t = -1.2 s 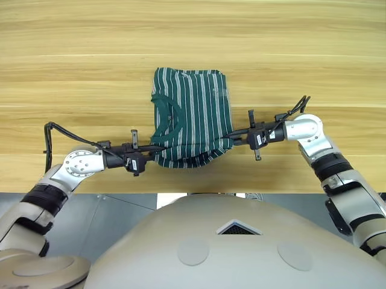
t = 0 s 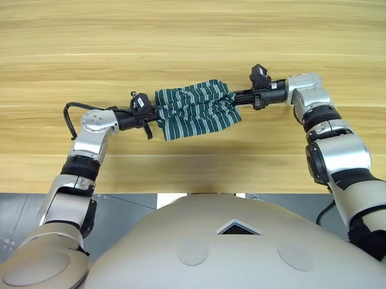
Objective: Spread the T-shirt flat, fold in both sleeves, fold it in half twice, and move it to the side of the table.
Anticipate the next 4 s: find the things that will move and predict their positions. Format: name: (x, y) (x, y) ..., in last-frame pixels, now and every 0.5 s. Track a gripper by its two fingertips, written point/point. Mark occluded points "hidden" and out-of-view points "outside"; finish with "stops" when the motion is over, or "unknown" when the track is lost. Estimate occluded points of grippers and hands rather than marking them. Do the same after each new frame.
green striped T-shirt: (197, 110) (197, 109) (197, 110) (224, 95) (258, 76) (293, 57) (339, 76) (343, 77) (343, 77)
left gripper: (171, 110)/(171, 113) (168, 95)/(170, 109) (124, 74)/(148, 83) (113, 64)/(146, 75) (112, 57)/(149, 74) (111, 50)/(152, 72) (112, 53)/(154, 76) (61, 49)/(104, 44) (71, 49)/(118, 49)
right gripper: (221, 101)/(221, 98) (223, 95)/(229, 84) (222, 119)/(221, 97) (241, 106)/(240, 88) (265, 80)/(265, 71) (289, 55)/(291, 54) (335, 70)/(338, 70) (304, 7)/(335, 1) (307, 12)/(338, 8)

